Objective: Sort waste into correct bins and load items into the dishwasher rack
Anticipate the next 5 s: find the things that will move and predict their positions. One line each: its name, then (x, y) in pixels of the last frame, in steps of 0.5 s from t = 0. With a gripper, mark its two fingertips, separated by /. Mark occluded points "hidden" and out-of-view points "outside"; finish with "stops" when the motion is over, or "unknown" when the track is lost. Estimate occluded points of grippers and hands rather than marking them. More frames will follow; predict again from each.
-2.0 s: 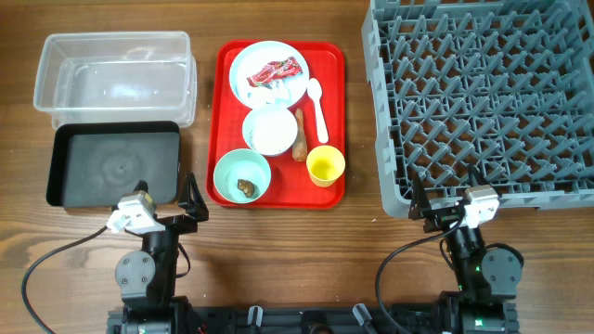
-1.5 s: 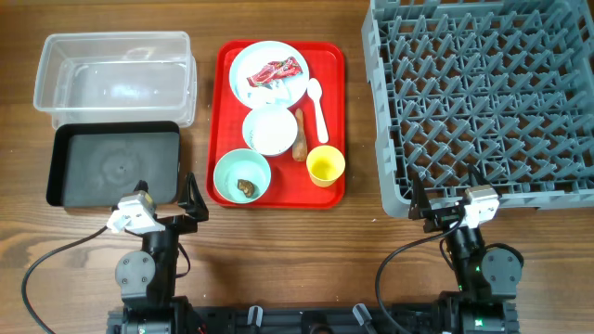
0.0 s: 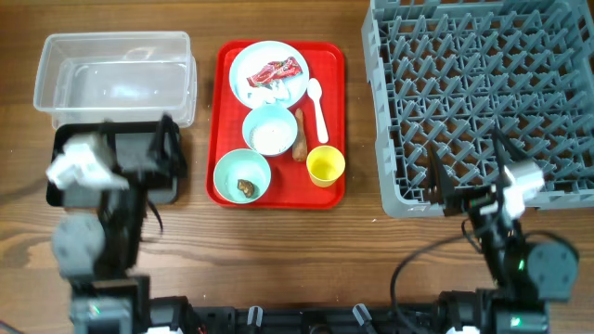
crumpled white napkin: (267, 93) (267, 93) (267, 93) (267, 93) (267, 93) (267, 94) (259, 83) hidden (156, 90) stops
robot's left gripper: (112, 118)/(167, 113) (168, 21)/(219, 11) (228, 59)/(270, 54) (237, 80)/(275, 71) (252, 91)/(280, 86) (265, 90)/(265, 90) (222, 51)/(222, 51) (140, 65)/(149, 60) (127, 81)/(166, 58) (126, 82)/(151, 66) (137, 80)/(162, 62)
robot's right gripper: (431, 146)/(491, 128) (414, 117)/(462, 108) (399, 132)/(439, 132) (395, 138)/(434, 142) stops

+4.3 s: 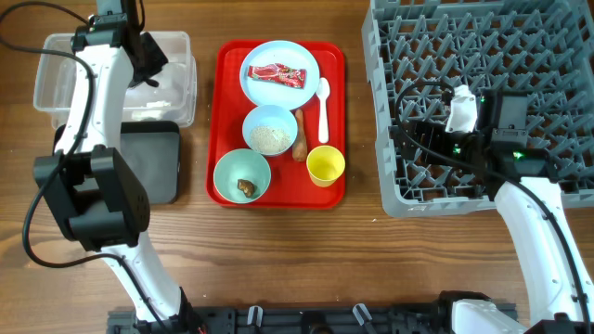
red wrapper: (277, 75) (277, 75) (277, 75) (277, 75) (278, 76) (281, 78) (282, 80) (279, 82) (278, 83) (251, 78) (166, 69)
robot's left gripper: (144, 71)/(148, 68) (128, 83)/(151, 68) (174, 67)/(205, 54) (250, 39)/(290, 54) (262, 64)/(295, 81) (264, 64)/(294, 80) (265, 55)/(298, 74) (273, 69)/(290, 78) (278, 76)/(278, 76) (251, 63)/(251, 63) (163, 48)/(163, 48)

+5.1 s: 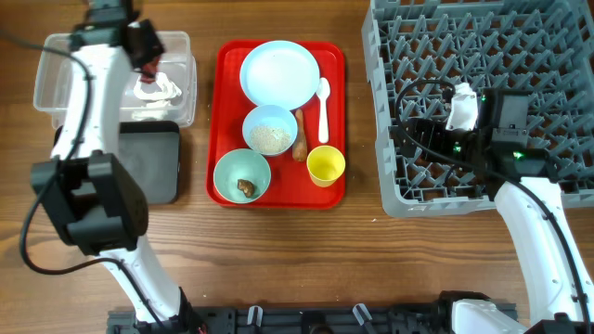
red wrapper: (148, 68) (149, 82) stops
green bowl: (242, 176) (242, 176) (242, 176) (242, 176) (242, 176) (241, 178) (222, 178) (163, 150) (149, 142) (130, 136) (119, 129)
brown food scrap: (246, 187) (246, 187) (246, 187) (246, 187) (246, 187) (244, 189) (227, 188) (167, 160) hidden hidden hidden
robot's left gripper: (140, 51)/(140, 51) (114, 66)/(153, 42) (158, 85)/(193, 70) (224, 140)/(260, 135) (267, 170)/(292, 172) (268, 180)/(270, 181) (258, 170)/(258, 170) (186, 134)/(186, 134) (141, 122)/(141, 122) (114, 120)/(114, 120) (107, 123)/(107, 123)

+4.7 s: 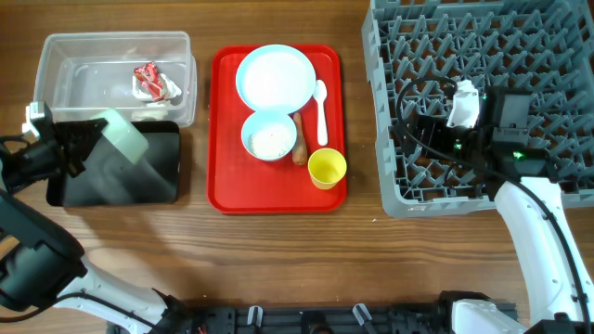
green bowl: (122, 135) (118, 126) (124, 117) (167, 108) (201, 141) (233, 185) (238, 183) stops
robot's left gripper: (107, 122)/(107, 121) (107, 123)/(107, 123) (94, 106)/(94, 106) (140, 97)/(140, 97) (254, 152)/(254, 152) (260, 186)/(261, 186) (258, 159)/(286, 163) (271, 144)/(293, 159) (283, 148)/(289, 153) stops

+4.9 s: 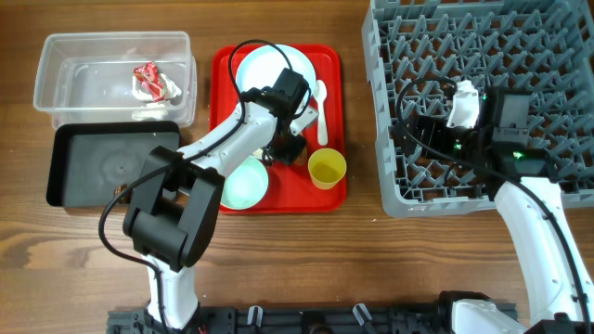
light blue bowl: (269, 135) (268, 135) (267, 135) (248, 122) (182, 128) (142, 141) (130, 140) (123, 133) (121, 132) (135, 118) (206, 110)
white rice: (269, 143) (268, 142) (267, 142) (248, 132) (179, 138) (134, 154) (127, 173) (124, 172) stops
robot's left gripper: (286, 151)/(288, 153) (279, 147)/(288, 153) (283, 146)/(283, 146) (277, 118)/(277, 118) (197, 119)/(197, 119) (148, 125)/(148, 125) (126, 127)/(126, 126) (114, 121)/(113, 121) (106, 122)/(106, 122) (121, 112)/(121, 112) (238, 85)/(238, 85)

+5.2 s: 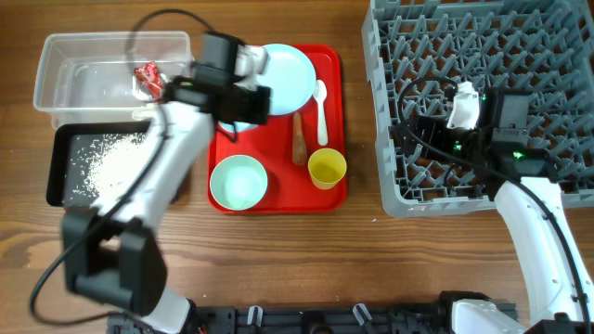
light blue bowl: (239, 108) (245, 120) (250, 130) stops
carrot: (299, 139) (299, 139) (299, 139) (299, 139) (299, 139) (299, 139) (299, 135) (255, 113) (182, 123) (127, 158) (141, 180)
robot's left gripper: (266, 105)/(266, 105) (264, 128)/(264, 128) (263, 134)/(274, 137) (271, 122)/(292, 126) (294, 132)/(313, 133) (289, 140)/(308, 139) (299, 137)/(301, 137) (275, 82)/(278, 82) (129, 125)/(132, 122) (122, 158)/(122, 155) (129, 182)/(133, 157)

